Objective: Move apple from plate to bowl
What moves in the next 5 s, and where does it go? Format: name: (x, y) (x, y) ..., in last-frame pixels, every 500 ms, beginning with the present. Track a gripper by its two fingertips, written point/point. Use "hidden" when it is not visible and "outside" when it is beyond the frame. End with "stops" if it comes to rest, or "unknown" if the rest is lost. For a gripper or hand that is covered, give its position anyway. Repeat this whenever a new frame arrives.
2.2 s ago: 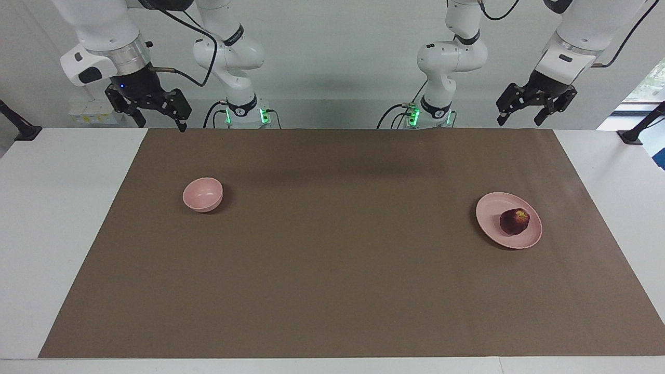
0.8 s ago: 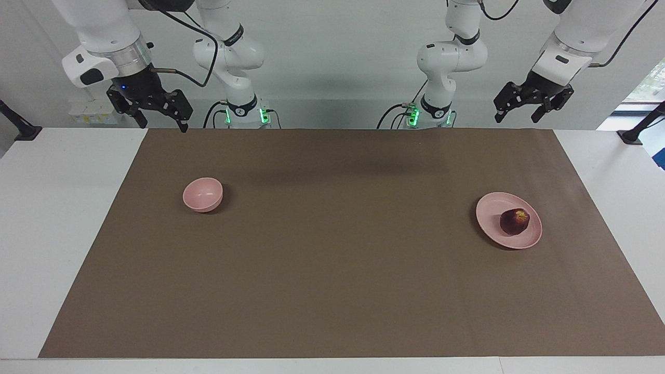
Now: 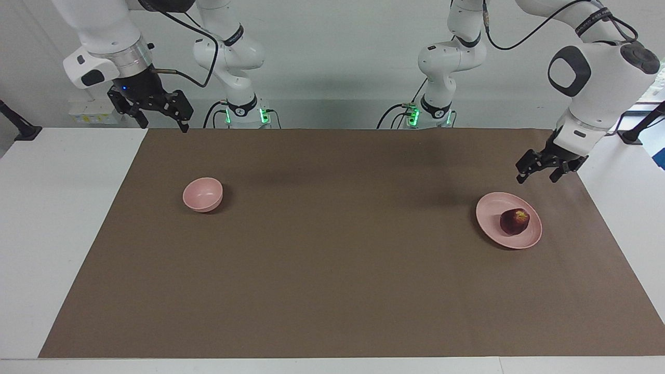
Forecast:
dark red apple: (514, 221) (514, 221) (514, 221) (514, 221) (515, 222) (515, 222) (516, 221) (516, 208) (509, 190) (491, 166) (462, 143)
robot's left gripper: (521, 193)/(551, 191) (515, 215)/(543, 213) (510, 223)/(537, 221) (509, 227)/(535, 224) (503, 228)/(529, 225) (506, 229)/(525, 227) (507, 228)/(527, 226) (510, 220)/(528, 220) (506, 194)/(517, 196) (485, 167)/(492, 174) (453, 142)/(457, 151)
robot's right gripper: (146, 125)/(184, 129) (146, 125)/(184, 129) (145, 125)/(183, 129) (145, 125)/(184, 129) (148, 124)/(186, 128) (154, 123)/(191, 127) (174, 125)/(209, 125) (210, 121)/(242, 123) (239, 122)/(270, 123) (251, 124)/(282, 126) (280, 126)/(305, 134)

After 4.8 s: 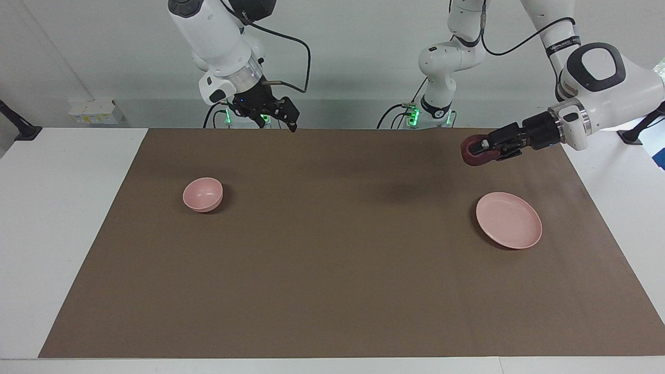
dark red apple: (477, 150) (438, 132) (402, 138) (383, 132) (377, 131) (376, 130) (376, 128) (377, 127) (378, 126) (375, 125) (339, 131)
robot's left gripper: (468, 148)/(471, 157) (432, 132)/(434, 143) (385, 135)/(390, 146) (375, 131)/(381, 143) (370, 129)/(377, 140) (368, 128)/(375, 139) (368, 127)/(375, 138) (368, 126)/(375, 137) (370, 122)/(381, 137) (380, 119)/(396, 133) (400, 122)/(424, 130)
robot's right gripper: (268, 126)/(296, 130) (305, 123)/(325, 137) (346, 117)/(349, 143) (365, 122)/(363, 151) (367, 120)/(367, 148) (368, 118)/(370, 146) (370, 121)/(374, 143) (371, 121)/(374, 142) (373, 120)/(377, 140) (356, 120)/(362, 140) (324, 125)/(333, 142)

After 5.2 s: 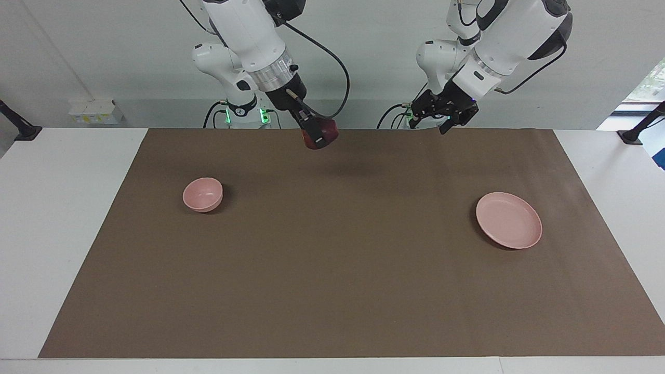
dark red apple: (320, 134) (273, 143) (219, 144) (197, 162) (187, 181) (196, 190) (204, 196) stops
robot's left gripper: (414, 126)/(442, 131) (459, 132)/(491, 133) (497, 131)/(532, 134) (508, 130)/(545, 133) stops
robot's right gripper: (310, 131)/(321, 145) (266, 141)/(285, 151) (212, 143)/(237, 150) (164, 150)/(190, 156) (181, 187)/(203, 193) (191, 197)/(211, 203) (196, 197)/(213, 204) (188, 192)/(211, 202) (168, 179)/(197, 186) (151, 163)/(186, 167) (149, 148)/(185, 151)

